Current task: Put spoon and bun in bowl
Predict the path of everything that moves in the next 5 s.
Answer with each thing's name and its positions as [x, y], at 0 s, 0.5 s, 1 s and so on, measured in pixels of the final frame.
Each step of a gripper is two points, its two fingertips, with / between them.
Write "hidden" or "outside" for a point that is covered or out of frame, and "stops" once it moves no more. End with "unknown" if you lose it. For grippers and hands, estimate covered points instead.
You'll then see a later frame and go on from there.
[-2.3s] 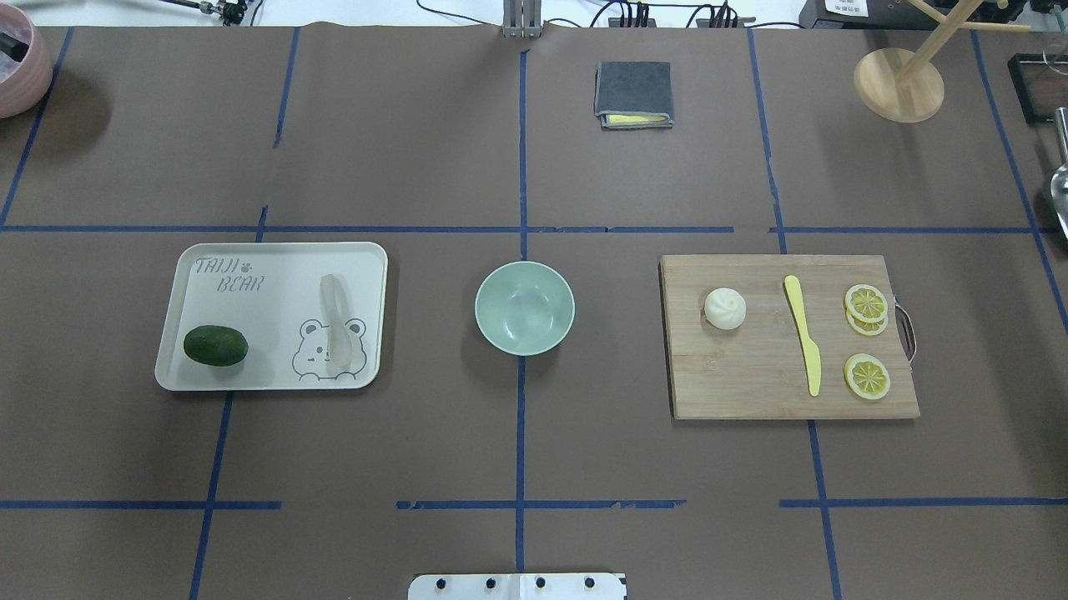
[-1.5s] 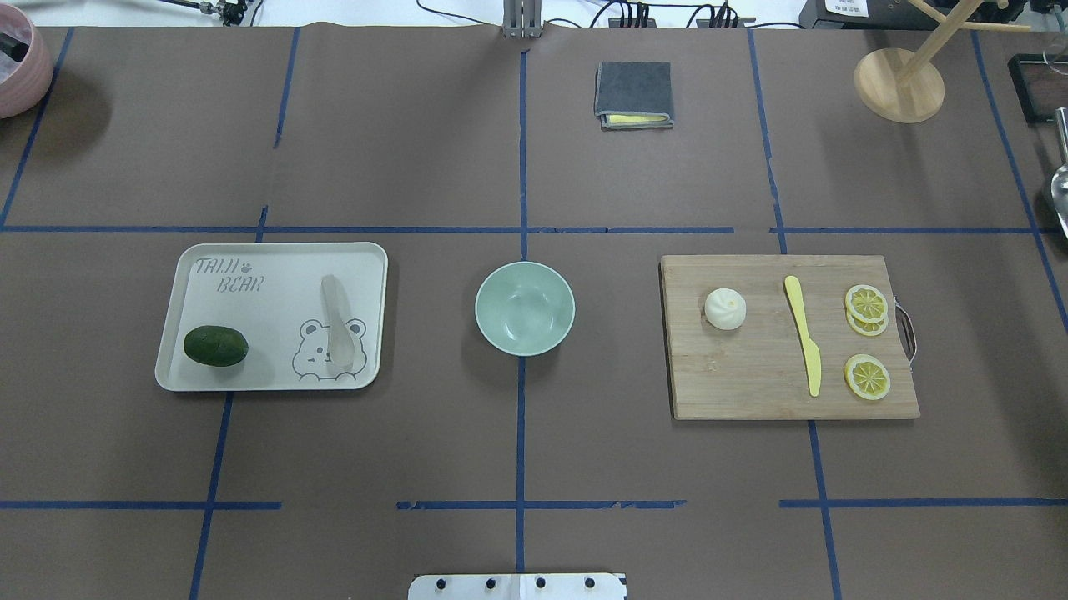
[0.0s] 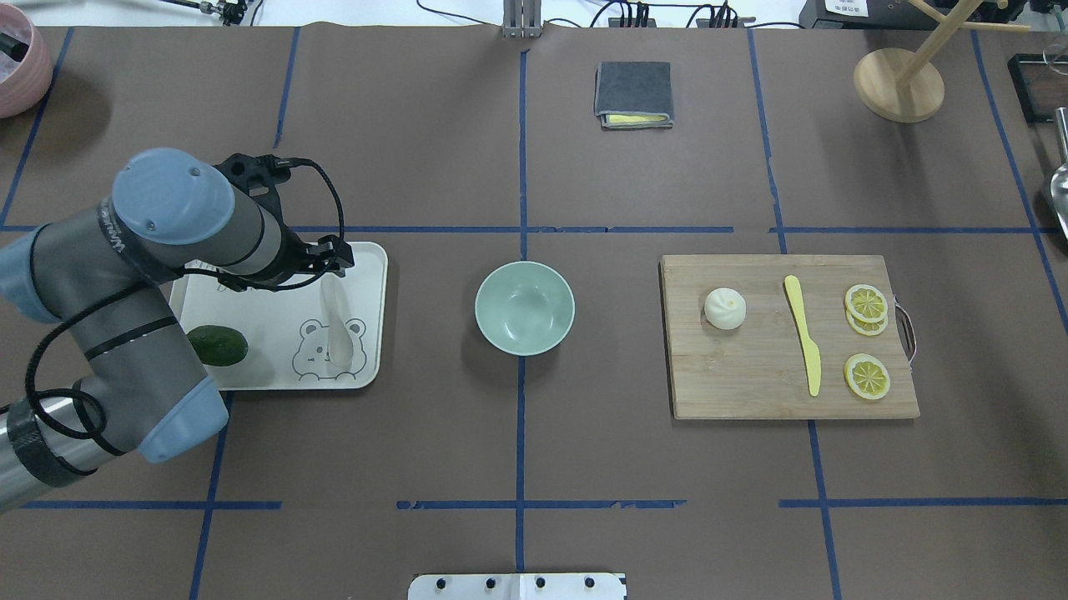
white soup spoon: [337, 325] [337, 325] [337, 325] [336, 324] [324, 311] [333, 284] [361, 254] [408, 236] [432, 227] [446, 224] [467, 236]
robot's left gripper: [277, 283]/[338, 270] [295, 300]/[349, 289] [305, 309]/[352, 300] [326, 306]/[342, 303] [320, 296]/[331, 294] [305, 253]/[316, 250] [350, 225]/[362, 222] [395, 208]/[407, 204] [419, 199]/[430, 195] [426, 197]/[438, 192] [468, 203]/[478, 197]
robot's right gripper: outside [1053, 169]/outside [1042, 166]/outside [1031, 161]/outside [995, 162]/[1061, 171] [905, 197]/[972, 203] [802, 254]/[867, 256] [735, 284]/[797, 284] [701, 298]/[761, 298] [702, 304]/[750, 303] [721, 302]/[729, 302]

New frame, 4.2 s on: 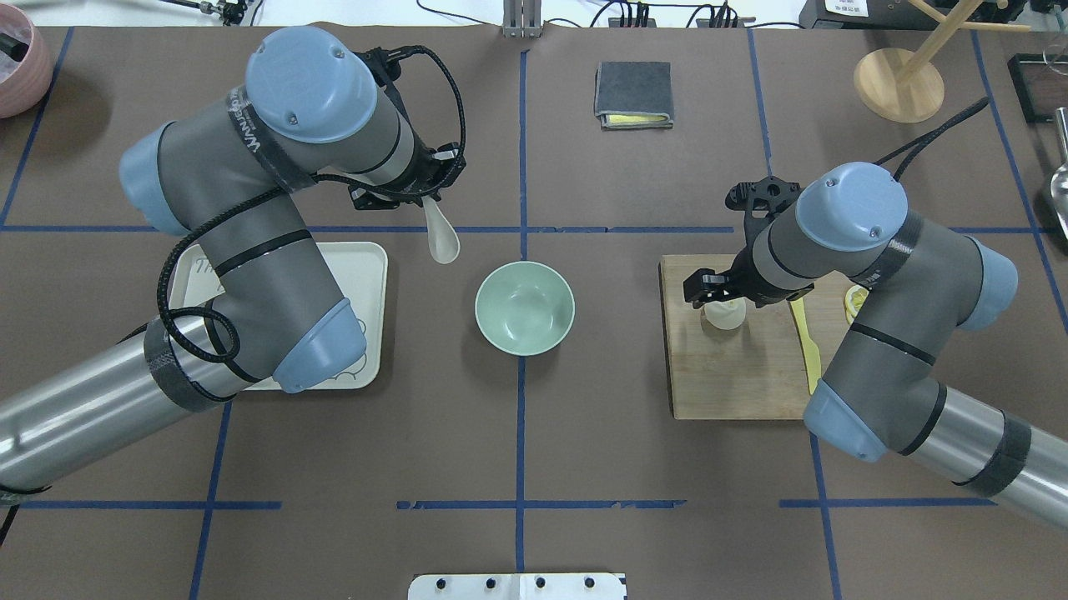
white soup spoon: [439, 225] [452, 226] [477, 243] [503, 261] [522, 281] [521, 297] stops
white round bun: [724, 308] [725, 307] [729, 295] [733, 283] [735, 272] [722, 263] [689, 257] [614, 273] [542, 297] [537, 303] [540, 315]
robot's left gripper: [422, 198]/[433, 193] [439, 198]/[450, 193] [483, 209]/[494, 204] [503, 234]/[513, 228] [502, 254]/[512, 249] [475, 264]/[528, 239] [416, 230]/[483, 212] [301, 181]/[374, 179] [214, 135]/[291, 144] [174, 113]/[254, 128] [101, 92]/[184, 117]
robot's right gripper: [697, 301]/[756, 300] [711, 305]/[739, 304] [724, 297]/[732, 297] [735, 281]/[742, 281] [733, 270]/[738, 270] [726, 262]/[732, 263] [691, 253]/[697, 253] [607, 264]/[612, 265] [539, 288]/[545, 288] [519, 290]/[545, 291] [490, 280]/[556, 285]

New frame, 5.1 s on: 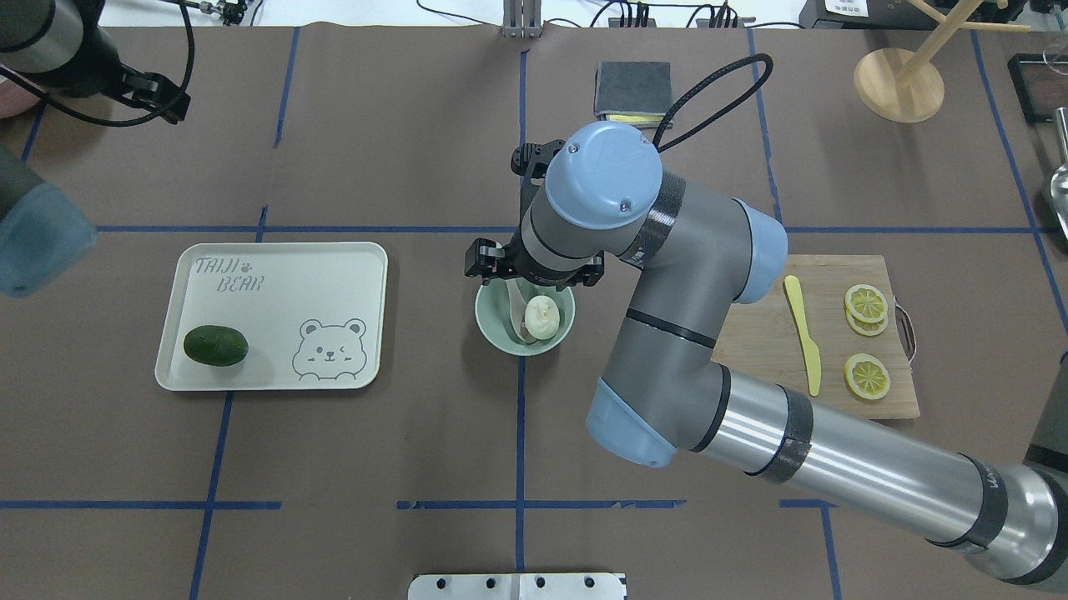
robot's left gripper: [85, 88]/[168, 114] outside/[37, 100] outside outside outside outside outside outside stops
robot's right gripper: [490, 277]/[557, 282] [545, 247]/[617, 251] [710, 197]/[784, 192] [949, 185]/[1017, 170] outside outside outside outside outside outside outside

